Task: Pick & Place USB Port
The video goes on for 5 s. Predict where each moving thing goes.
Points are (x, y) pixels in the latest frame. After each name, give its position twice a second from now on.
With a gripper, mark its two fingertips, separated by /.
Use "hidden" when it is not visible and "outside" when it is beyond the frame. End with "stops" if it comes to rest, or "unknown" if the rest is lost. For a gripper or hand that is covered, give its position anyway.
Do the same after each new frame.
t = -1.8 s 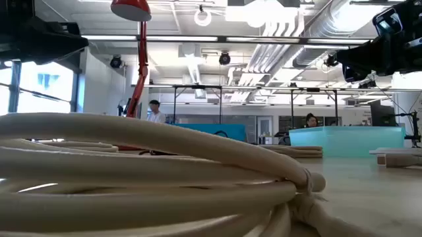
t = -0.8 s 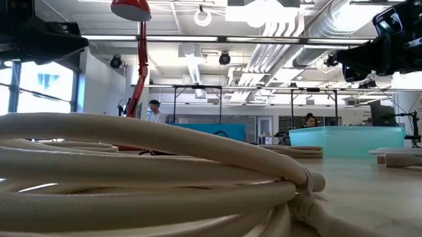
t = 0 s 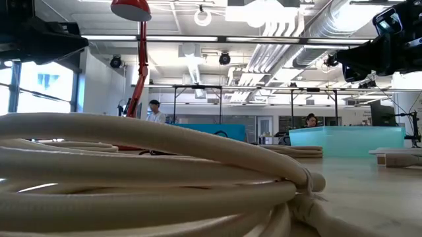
robot's left gripper: (85, 44)/(85, 44) (85, 44)/(85, 44) (85, 44)/(85, 44) (85, 44)/(85, 44) (86, 44)/(86, 44) (88, 45)/(88, 45) (88, 45)/(88, 45) (87, 37)/(87, 37) (98, 47)/(98, 47) (101, 39)/(101, 39) (103, 38)/(101, 40)
robot's right gripper: (335, 57)/(335, 57) (335, 57)/(335, 57) (335, 57)/(335, 57) (335, 56)/(335, 56) (335, 56)/(335, 56) (335, 52)/(335, 52) (334, 53)/(334, 53) (334, 55)/(334, 55) (324, 71)/(324, 71) (323, 53)/(323, 53) (320, 41)/(320, 41)

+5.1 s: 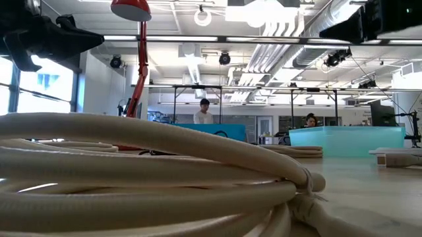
robot's left gripper: (103, 38)/(101, 40) (105, 42)/(103, 45) (104, 51)/(101, 53) (104, 51)/(101, 53) (104, 53)/(101, 55) (103, 54)/(100, 56) (103, 54)/(100, 56) (102, 54)/(99, 56) (101, 54)/(97, 56) stops
robot's right gripper: (318, 35)/(318, 35) (295, 9)/(294, 11) (280, 23)/(279, 23) (280, 65)/(279, 65) (280, 95)/(278, 96) (283, 117)/(282, 117) (291, 134)/(289, 134) (290, 138)/(288, 138) (298, 151)/(296, 150) (301, 167)/(299, 166) (298, 159)/(298, 159)

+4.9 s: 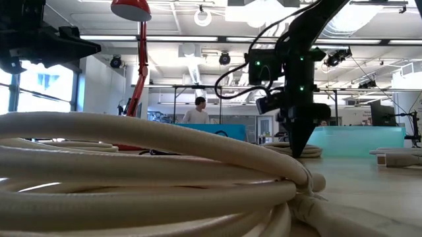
white coiled USB cable: (289, 150) (289, 132) (253, 76) (236, 52) (234, 46) (236, 46) (236, 46) (239, 47) (242, 49) (239, 51) (227, 56)
robot's left gripper: (99, 52)/(95, 53) (99, 49)/(94, 50) (98, 12)/(96, 13) (109, 1)/(107, 5) (154, 1)/(146, 12) outside/(184, 5) outside/(192, 0) outside/(218, 12) (236, 1)/(227, 19) (244, 30)/(238, 43) (239, 38)/(236, 44)
robot's right gripper: (299, 164)/(298, 164) (297, 121)/(297, 121) (264, 68)/(264, 68) (247, 29)/(246, 29) (252, 23)/(251, 23) (256, 18)/(256, 18) (257, 19)/(256, 19) (257, 19)/(256, 19) (259, 17)/(258, 19) (260, 17)/(257, 20) (256, 30)/(251, 34)

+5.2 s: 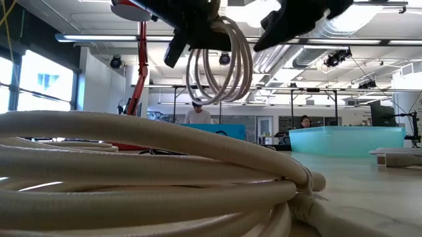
white coiled USB cable: (220, 61) (192, 69) (196, 68) (196, 83) (195, 107) (200, 109) (199, 117) (200, 120) (200, 122) (202, 123) hidden
robot's left gripper: (234, 44)/(232, 48) (211, 48)/(208, 54) (209, 53)/(208, 57) (207, 73)/(206, 76) (203, 91)/(202, 93) (206, 95)/(205, 97) (207, 104)/(206, 106) (207, 104)/(206, 106) (208, 103)/(205, 107) (213, 97)/(211, 103) (216, 75)/(214, 81)
robot's right gripper: (258, 48)/(255, 50) (269, 72)/(268, 71) (269, 72)/(268, 71) (273, 75)/(272, 74) (273, 75)/(273, 74) (274, 75)/(273, 75) (280, 87)/(279, 87) (279, 91)/(278, 90) stops

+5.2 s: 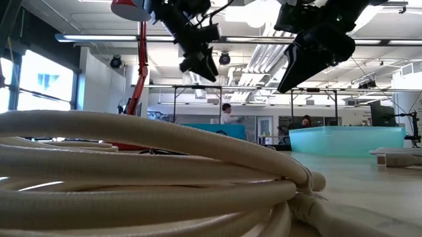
robot's left gripper: (216, 75)/(214, 81) (225, 81)/(221, 86) (243, 81)/(241, 86) (254, 93)/(252, 96) (259, 103)/(256, 105) (253, 58)/(246, 57) (204, 43)/(191, 35) (180, 64)/(163, 55) (143, 100)/(126, 91) (129, 124)/(111, 117) (139, 131)/(121, 126)
robot's right gripper: (280, 91)/(278, 91) (300, 87)/(299, 86) (324, 44)/(322, 47) (339, 43)/(336, 46) (341, 53)/(339, 55) (325, 56)/(321, 56) (290, 71)/(288, 71) (271, 114)/(269, 113) (262, 133)/(261, 132) (258, 144)/(257, 143) (255, 145)/(255, 144)

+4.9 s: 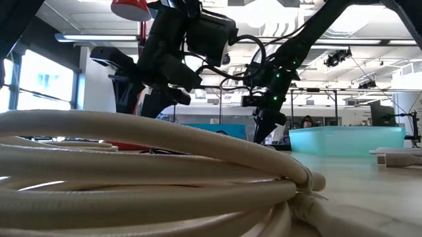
black USB cable: (269, 148) (270, 147) (279, 129) (299, 106) (322, 111) (340, 115) hidden hidden hidden hidden hidden
robot's left gripper: (138, 131)/(120, 126) (141, 132)/(123, 127) (151, 134)/(135, 131) (128, 137)/(109, 134) (128, 134)/(108, 132) (125, 133)/(104, 132) (127, 134)/(106, 133) (133, 83)/(115, 87) (119, 45)/(102, 48) outside (112, 13)/(96, 17)
robot's right gripper: (256, 144)/(255, 143) (257, 154)/(257, 154) (264, 141)/(264, 141) (284, 85)/(284, 85) (311, 90)/(311, 90) (323, 125)/(323, 125) (318, 128)/(322, 127) (290, 115)/(295, 117) (238, 6)/(231, 19) outside (242, 54)/(241, 55)

